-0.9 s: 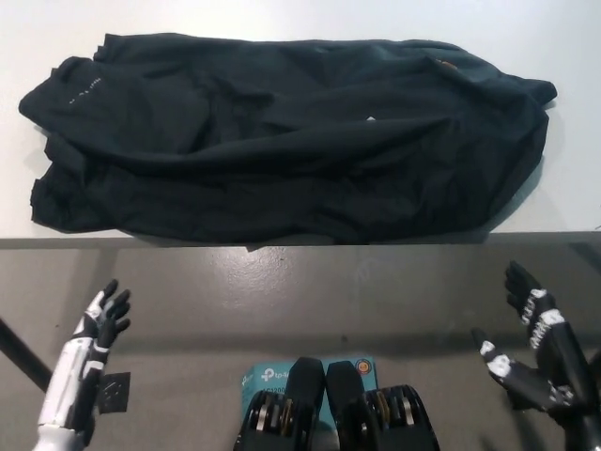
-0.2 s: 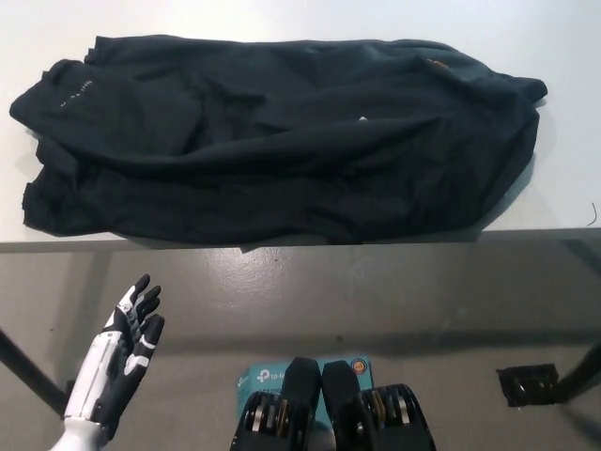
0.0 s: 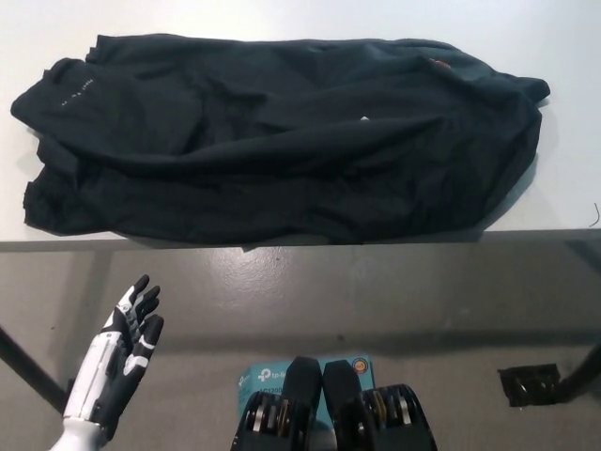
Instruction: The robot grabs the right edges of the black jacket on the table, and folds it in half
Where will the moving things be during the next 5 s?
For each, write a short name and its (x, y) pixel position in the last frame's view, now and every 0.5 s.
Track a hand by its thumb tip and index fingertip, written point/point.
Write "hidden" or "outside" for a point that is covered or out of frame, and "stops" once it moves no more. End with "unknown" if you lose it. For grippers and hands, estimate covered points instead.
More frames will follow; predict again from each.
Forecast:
black jacket: (283, 138) (283, 138) (283, 138) (283, 138) (283, 138) (280, 138) (276, 137) (273, 134) (285, 128) (307, 119) (293, 115)
left robot hand: (160, 318)/(146, 276) (151, 316)/(141, 275) (147, 312)/(138, 272) (146, 309)/(137, 270) (146, 305)/(136, 266) (145, 298)/(135, 259) (144, 293)/(134, 254) (144, 282)/(134, 244) (143, 277)/(133, 239) stops
right robot hand: outside (565, 105)/(561, 116) (530, 136)/(527, 166) (528, 139)/(524, 170) (520, 138)/(518, 168) (493, 137)/(498, 162) (475, 133)/(480, 151) (459, 114)/(466, 121) (493, 82)/(499, 84) (547, 15)/(553, 18) outside

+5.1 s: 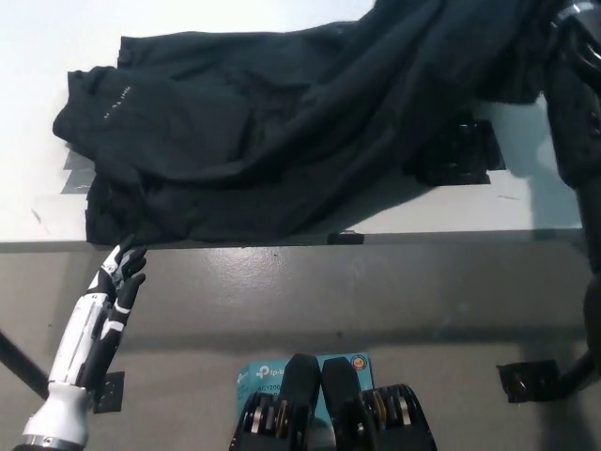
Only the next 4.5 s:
black jacket: (288, 115) (242, 122) (212, 131) (221, 135) stops
left robot hand: (142, 274)/(131, 236) (141, 269)/(131, 230) (143, 264)/(132, 225) (148, 262)/(139, 214) (153, 254)/(145, 205) (162, 251)/(150, 200) (181, 254)/(160, 203) (169, 244)/(165, 200) (154, 257)/(149, 215) (135, 280)/(125, 239)
right robot hand: outside outside (246, 14)/(235, 3) (179, 84)/(159, 54) (198, 150)/(175, 119) (160, 166)/(114, 90) (75, 105)/(17, 26) (137, 11)/(150, 0) (415, 96)/(456, 27) (503, 285)/(550, 137)

